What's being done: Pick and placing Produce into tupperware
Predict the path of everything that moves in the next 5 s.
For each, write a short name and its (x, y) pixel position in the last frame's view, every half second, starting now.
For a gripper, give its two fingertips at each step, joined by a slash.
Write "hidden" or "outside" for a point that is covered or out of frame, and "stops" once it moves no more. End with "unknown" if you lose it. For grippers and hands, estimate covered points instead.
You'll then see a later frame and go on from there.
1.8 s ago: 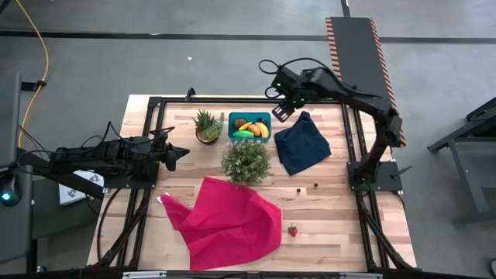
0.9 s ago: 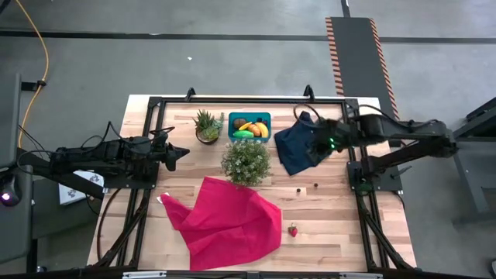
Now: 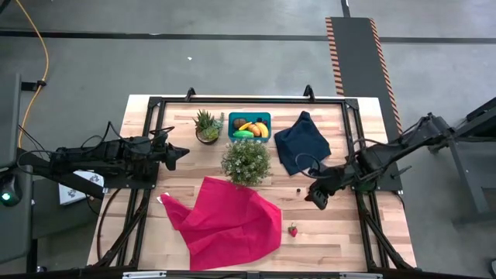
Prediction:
robot's right gripper: (306, 200)/(309, 195) (294, 217)/(300, 214) (289, 221)/(296, 218) (292, 229)/(300, 227) (291, 228)/(299, 226) (291, 230)/(299, 229) (287, 232)/(298, 231) (289, 234)/(300, 232) (290, 234)/(299, 233) (292, 234)/(298, 233) (288, 235)/(295, 233)

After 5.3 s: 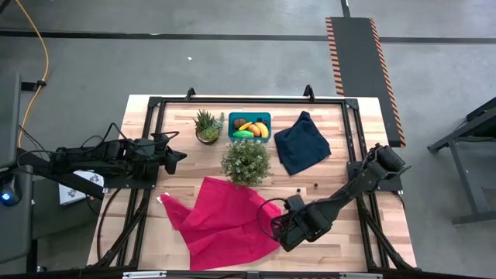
red strawberry: hidden hidden hidden hidden (303, 160) (311, 142) (325, 123) (341, 109) (342, 104) (329, 98) (310, 93)
robot's left gripper: (186, 155)/(186, 155) (186, 155)/(186, 155) (186, 155)/(186, 155) (186, 155)/(186, 155) (186, 155)/(186, 155) (186, 155)/(186, 155) (186, 155)/(186, 155) (186, 154)/(186, 154) (185, 148)/(185, 148) (188, 147)/(188, 147) (190, 139)/(190, 139)
robot's right gripper: (288, 225)/(295, 223) (287, 210)/(295, 208) (293, 201)/(301, 198) (296, 185)/(304, 183) (300, 168)/(307, 165) (308, 145)/(314, 142) (322, 126)/(328, 122) (337, 112)/(343, 107) (340, 108)/(345, 103) (327, 103)/(332, 98) (308, 96)/(311, 91)

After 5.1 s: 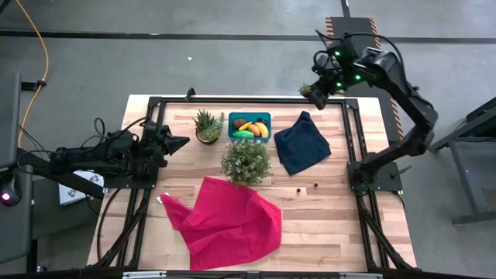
red strawberry: (306, 91) (288, 94) (271, 97) (262, 106) (257, 113) (256, 115) (255, 116) (255, 118) (255, 120) stops
robot's left gripper: (190, 139)/(190, 139) (191, 137)/(191, 137) (191, 136)/(191, 136) (191, 151)/(191, 151) (191, 159)/(191, 159) (187, 163)/(187, 163) (190, 161)/(190, 161) (192, 163)/(192, 163) (193, 163)/(193, 163) stops
robot's right gripper: (304, 96)/(308, 91) (285, 98)/(289, 95) (269, 103)/(271, 99) (260, 111)/(263, 107) (257, 117)/(259, 113) (255, 116)/(258, 111) (255, 117)/(258, 113) (254, 117)/(257, 113) (255, 117)/(258, 113) (257, 122)/(260, 118) (257, 122)/(260, 118)

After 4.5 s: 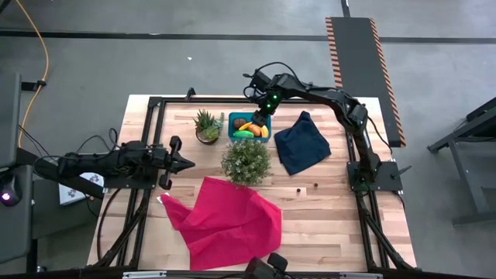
robot's right gripper: (257, 122)/(260, 118) (257, 122)/(260, 118) (257, 123)/(261, 117) (261, 110)/(266, 103) (274, 91)/(279, 83) (285, 95)/(291, 87) (311, 118)/(317, 113) (310, 133)/(317, 128) (303, 147)/(310, 144) (295, 151)/(303, 149) (300, 156)/(309, 155)

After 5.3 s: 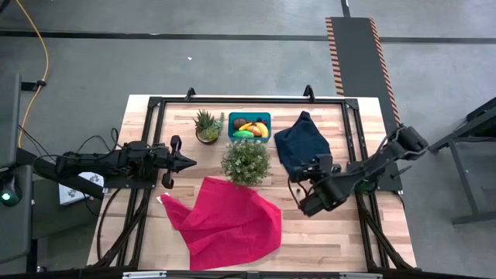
robot's right gripper: (301, 160)/(309, 159) (301, 172)/(310, 172) (299, 179)/(308, 179) (298, 183)/(305, 182) (304, 202)/(310, 197) (312, 210)/(317, 204) (310, 200)/(314, 195) (307, 201)/(311, 195) (303, 198)/(306, 192) (300, 201)/(305, 194) (299, 200)/(305, 192)

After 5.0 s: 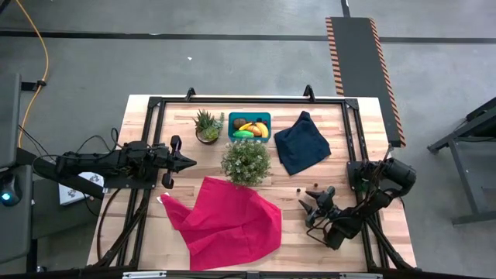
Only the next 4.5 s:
robot's right gripper: (299, 200)/(305, 192) (298, 198)/(304, 190) (296, 194)/(303, 187) (296, 193)/(302, 187) (296, 191)/(301, 186) (296, 191)/(300, 186) (296, 190)/(299, 187) (297, 189)/(298, 188) (297, 191)/(299, 189) (304, 186)/(305, 184)

